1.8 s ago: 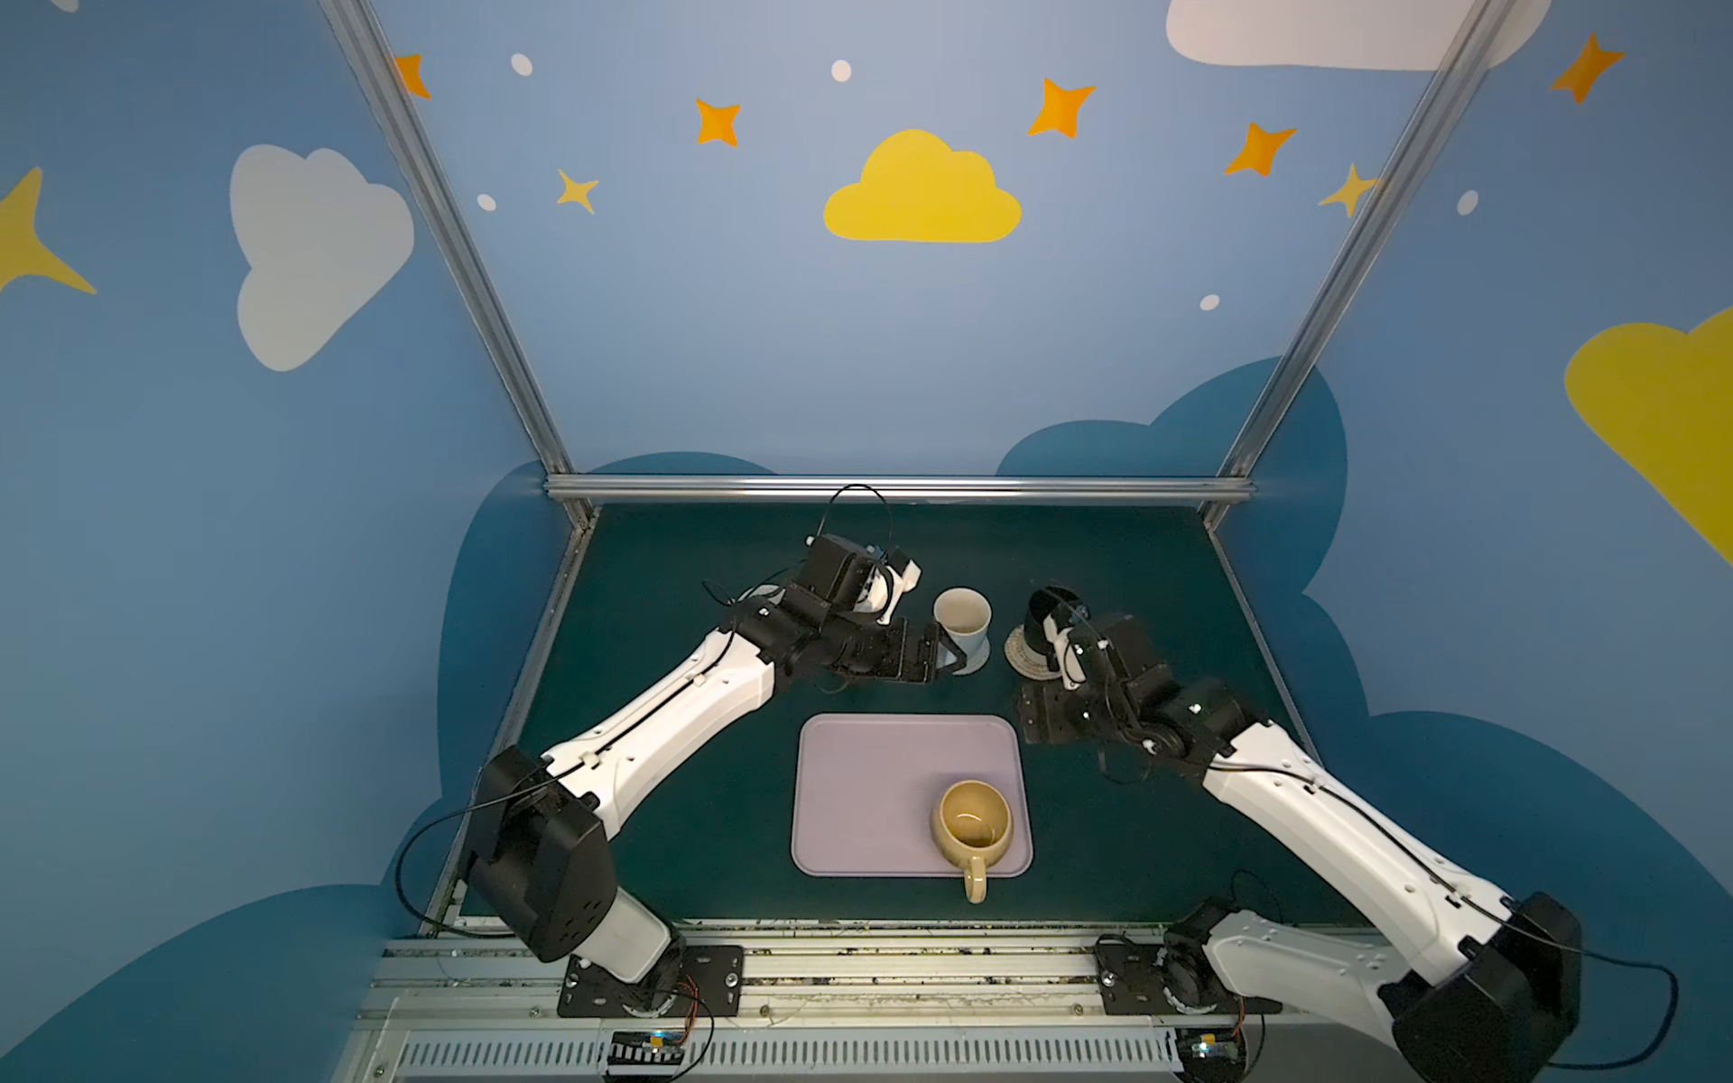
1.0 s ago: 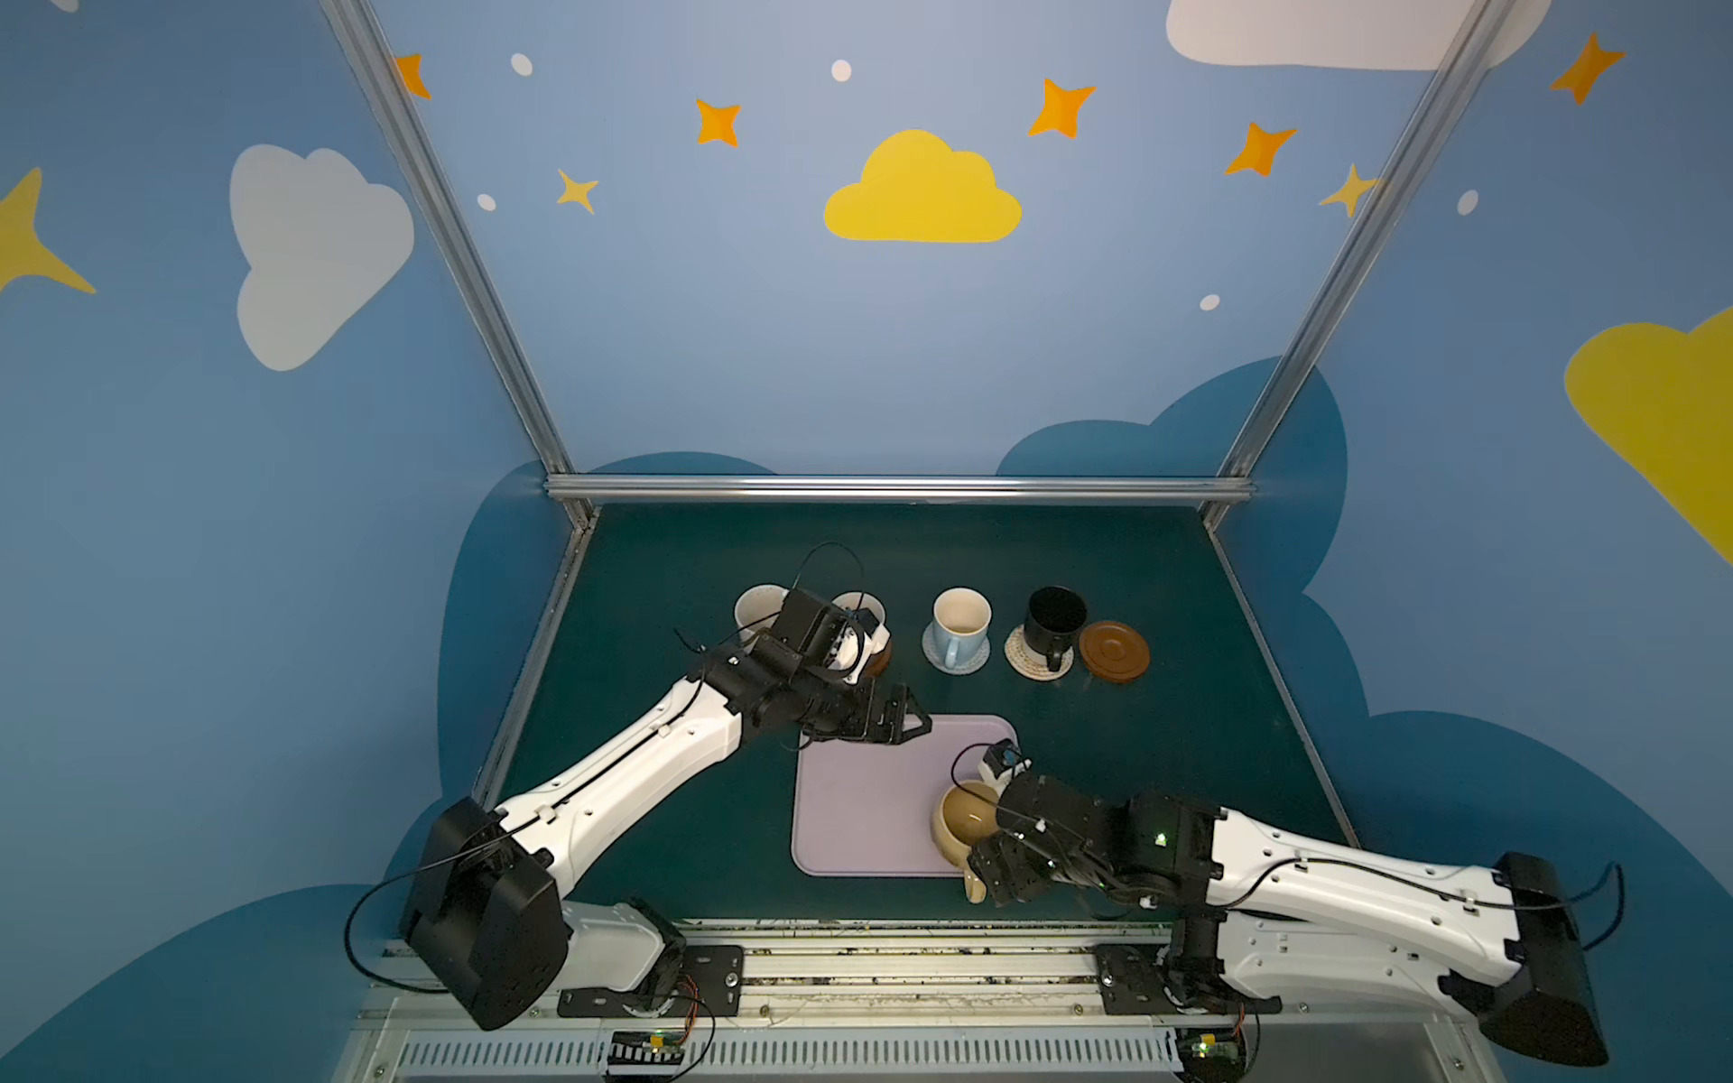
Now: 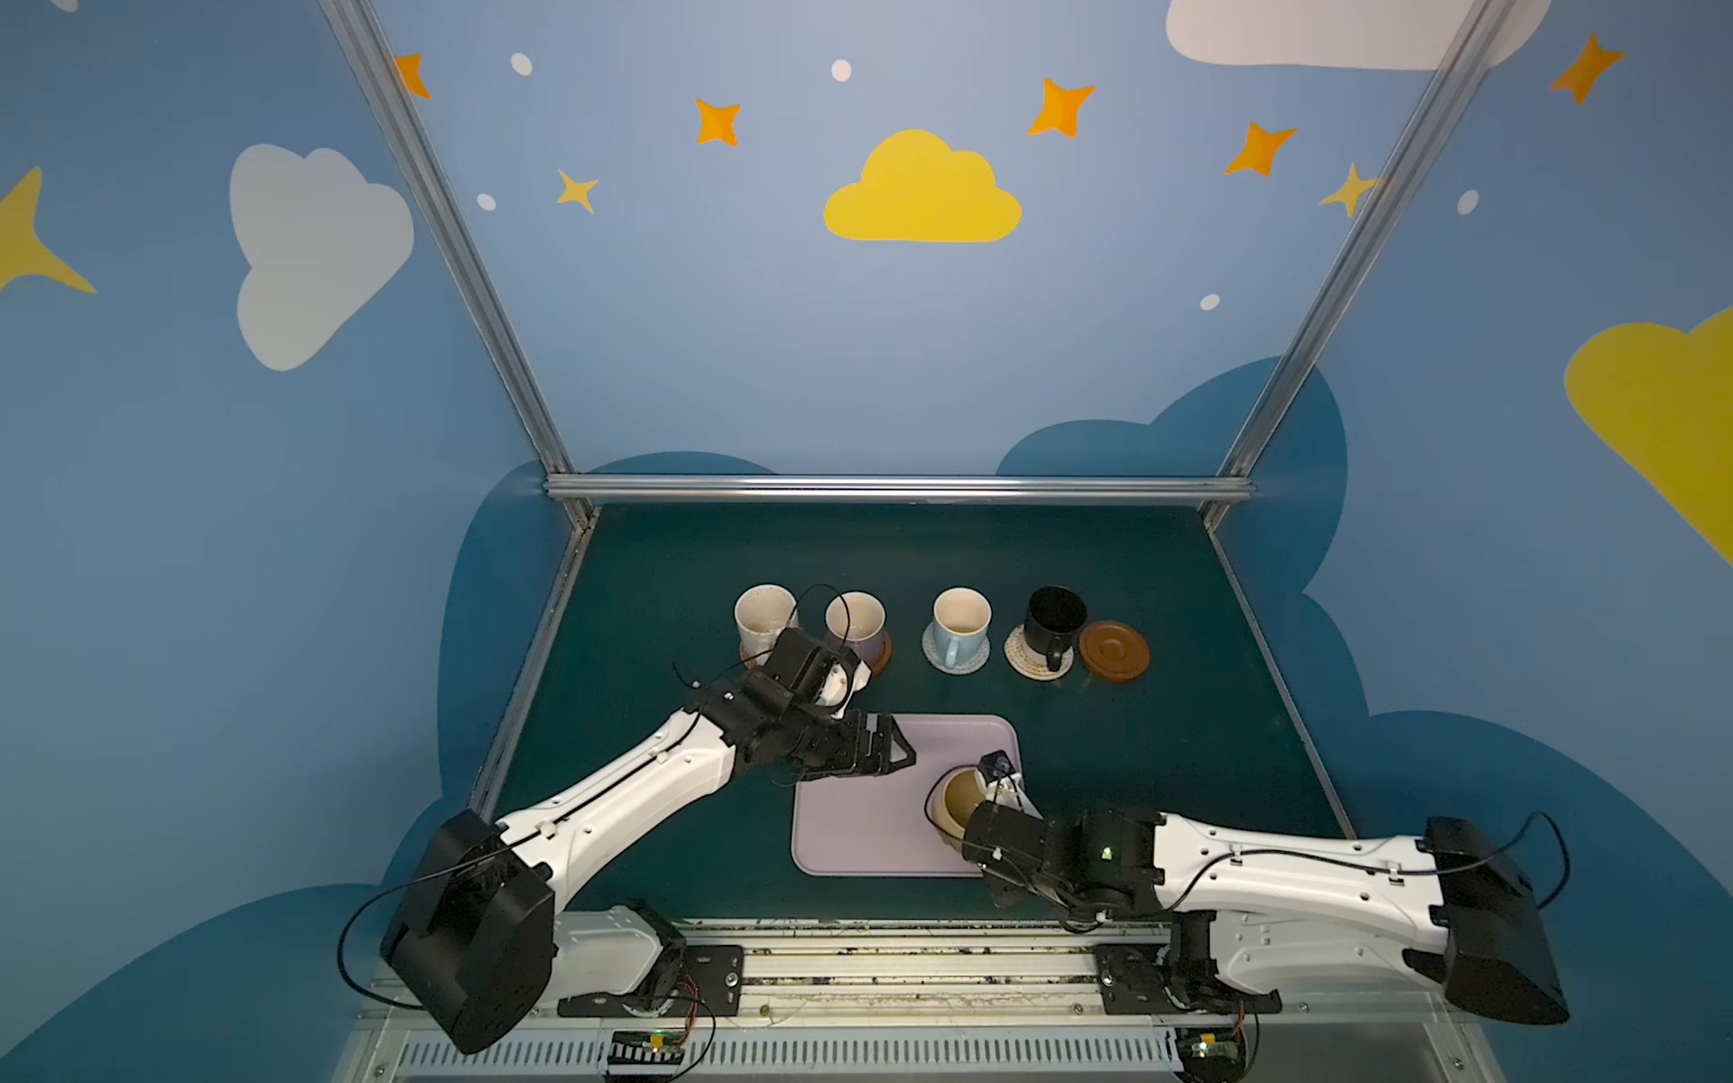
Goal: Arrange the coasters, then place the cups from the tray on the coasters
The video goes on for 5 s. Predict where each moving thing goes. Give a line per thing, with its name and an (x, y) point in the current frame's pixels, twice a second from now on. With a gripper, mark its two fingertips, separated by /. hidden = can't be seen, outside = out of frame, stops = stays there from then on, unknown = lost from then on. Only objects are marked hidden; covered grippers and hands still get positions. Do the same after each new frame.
tan mug: (972, 810) (973, 807) (975, 804) (978, 793) (980, 791) (978, 793) (976, 784) (981, 767) (1018, 715) (1078, 661) (1126, 615)
robot's left gripper: (856, 766)/(913, 761) (860, 764)/(917, 759) (864, 762)/(920, 758) (876, 751)/(930, 746) (883, 748)/(936, 742) (883, 749)/(936, 743) (883, 748)/(935, 742) (883, 747)/(935, 742) (913, 697)/(963, 698) (946, 661)/(998, 664) (968, 621)/(1023, 624)
robot's right gripper: (982, 852)/(1005, 844) (989, 844)/(1002, 839) (990, 843)/(1000, 839) (996, 824)/(1006, 820) (998, 822)/(1007, 818) (989, 841)/(1015, 830) (991, 832)/(1001, 828) (999, 816)/(1009, 812) (1034, 762)/(1045, 759) (1091, 708)/(1103, 706) (1129, 659)/(1140, 660)

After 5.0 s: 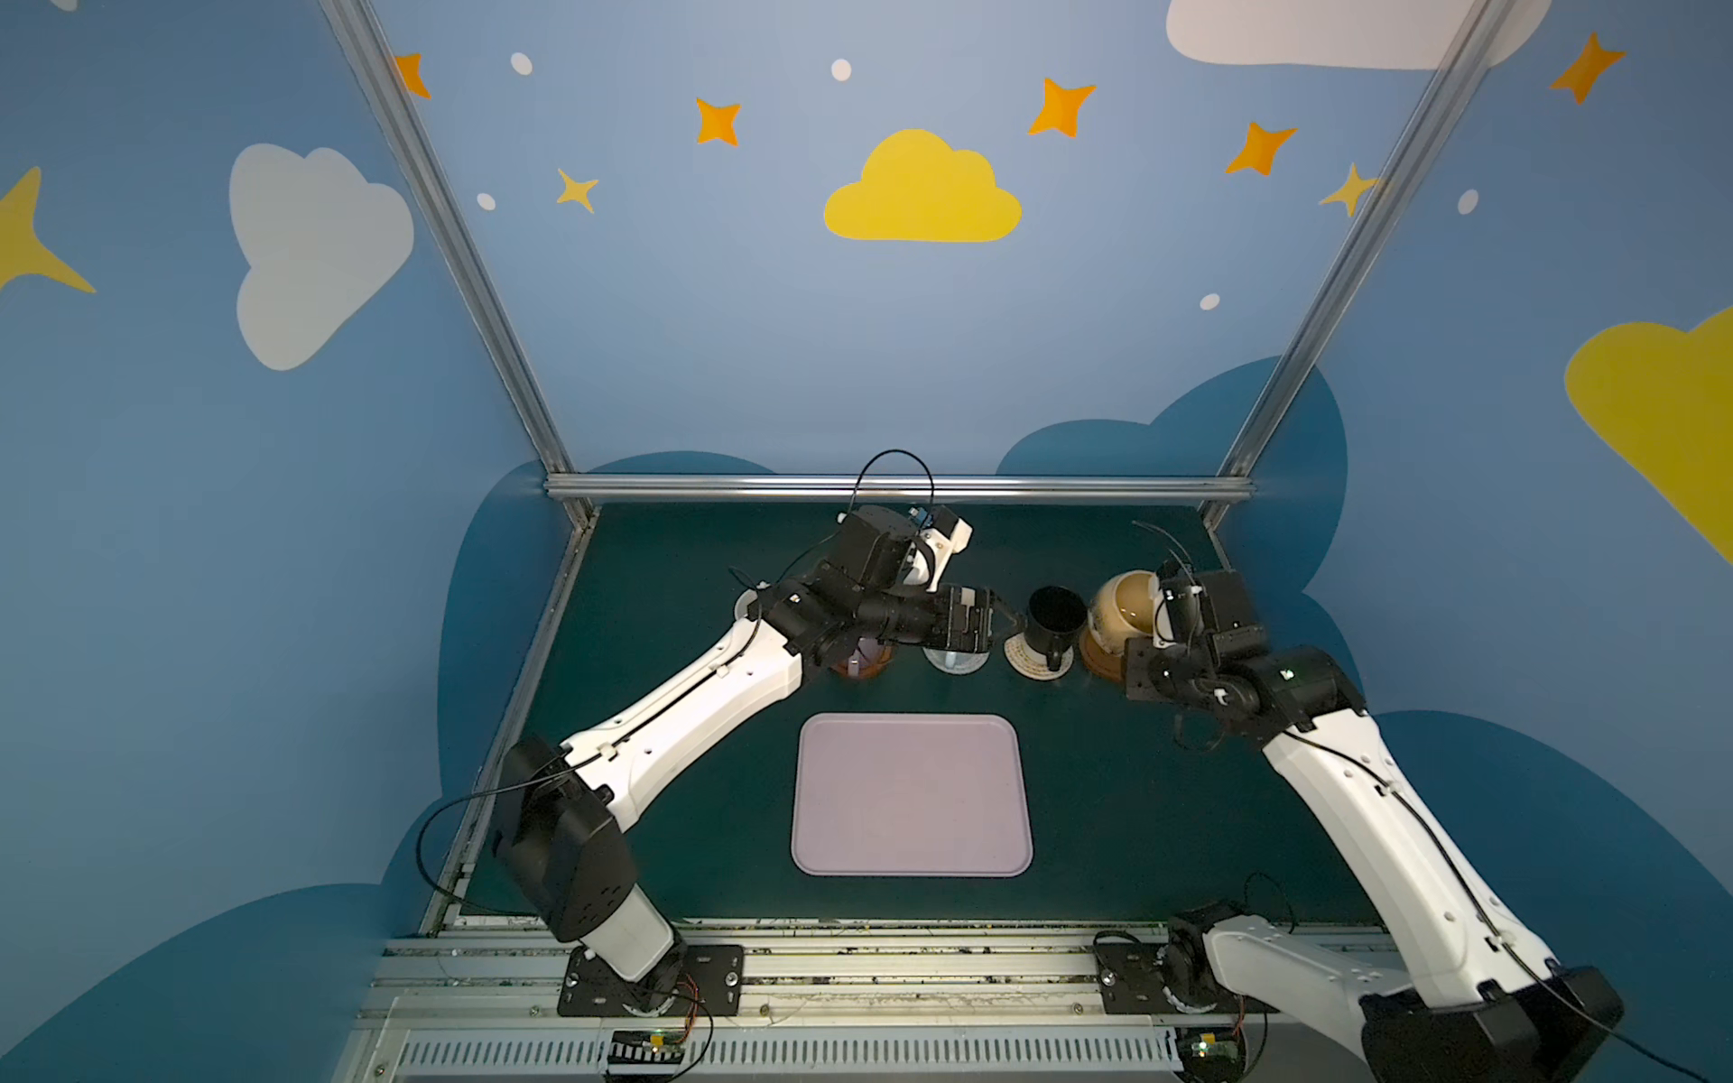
robot's left gripper: (968, 621)/(1023, 624) (991, 602)/(1047, 605) (1009, 586)/(1068, 591) (1015, 592)/(1075, 597) (1017, 595)/(1077, 601) (1015, 601)/(1075, 606) (1015, 601)/(1075, 607) (1012, 603)/(1072, 609) (954, 601)/(1017, 611) (792, 619)/(859, 636) (709, 638)/(775, 652)
robot's right gripper: (1129, 659)/(1140, 660) (1154, 639)/(1165, 641) (1138, 649)/(1148, 650) (1128, 662)/(1138, 664) (1122, 664)/(1132, 666) (1119, 664)/(1129, 665) (1114, 667)/(1136, 670) (1119, 660)/(1146, 663) (1121, 635)/(1180, 645) (1124, 643)/(1181, 653) (1121, 669)/(1174, 674)

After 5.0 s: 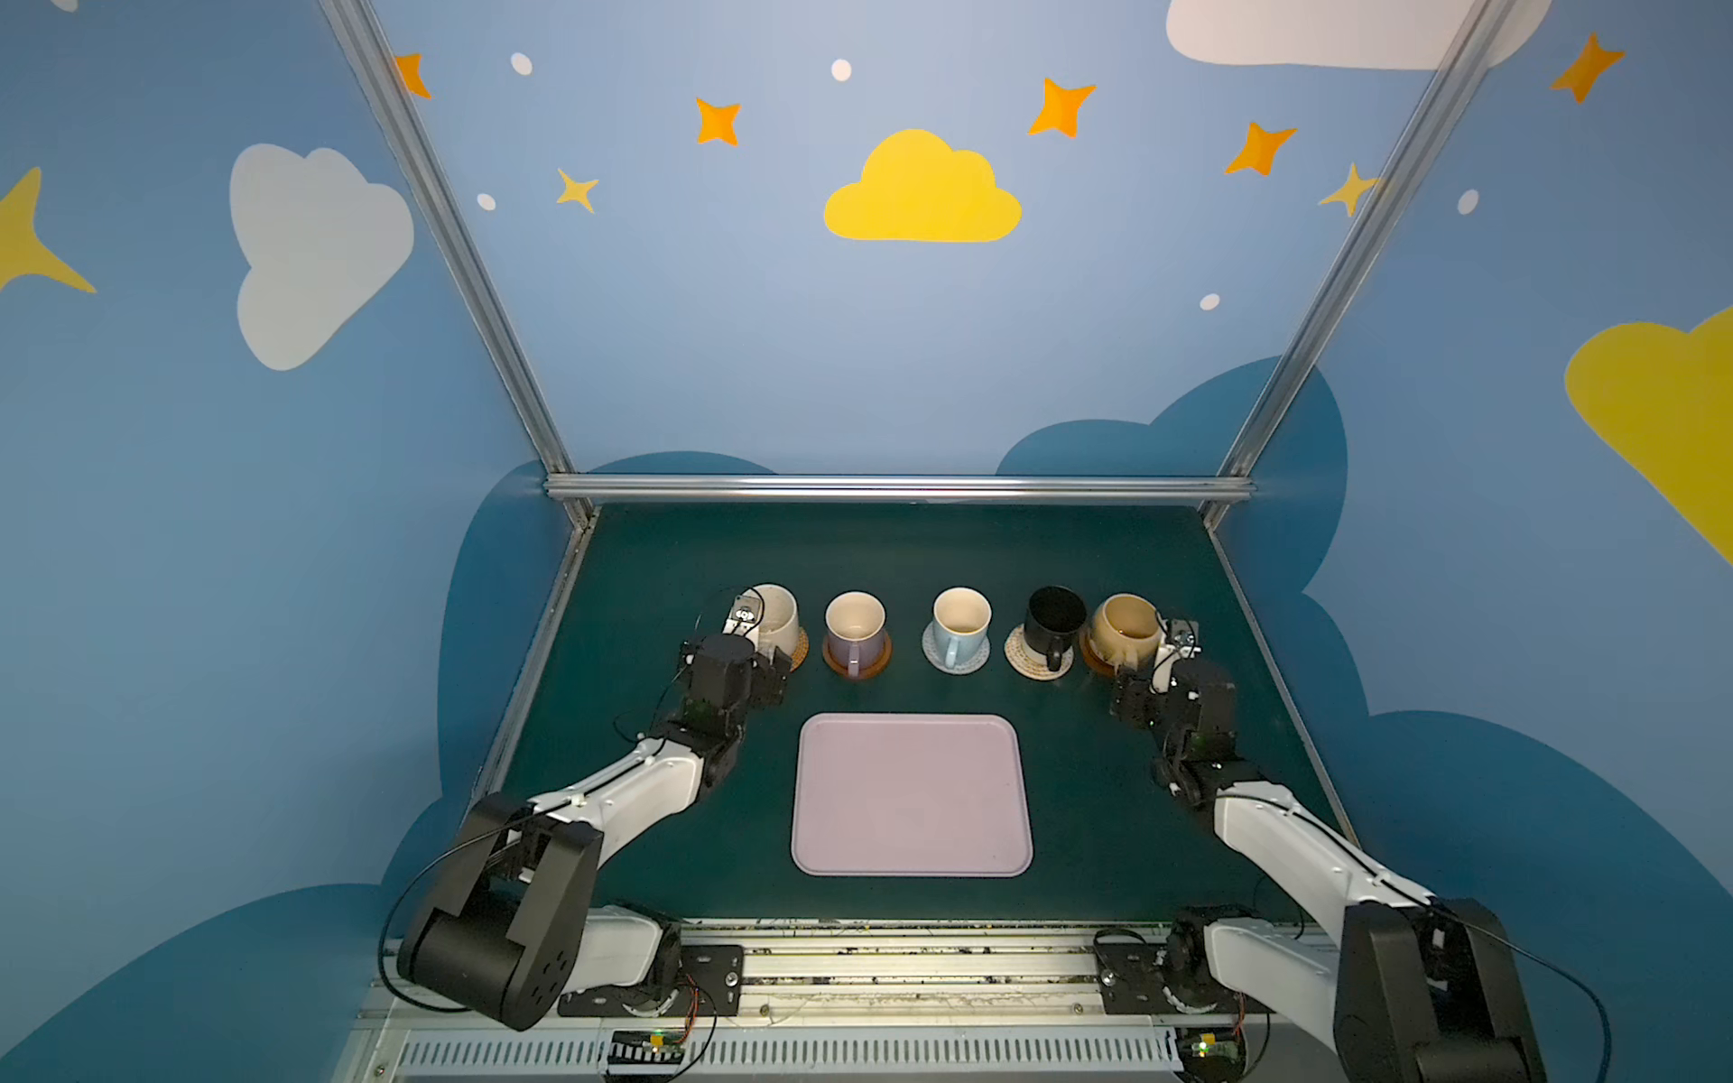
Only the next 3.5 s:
robot's left gripper: (709, 638)/(775, 652) (676, 650)/(742, 657) stops

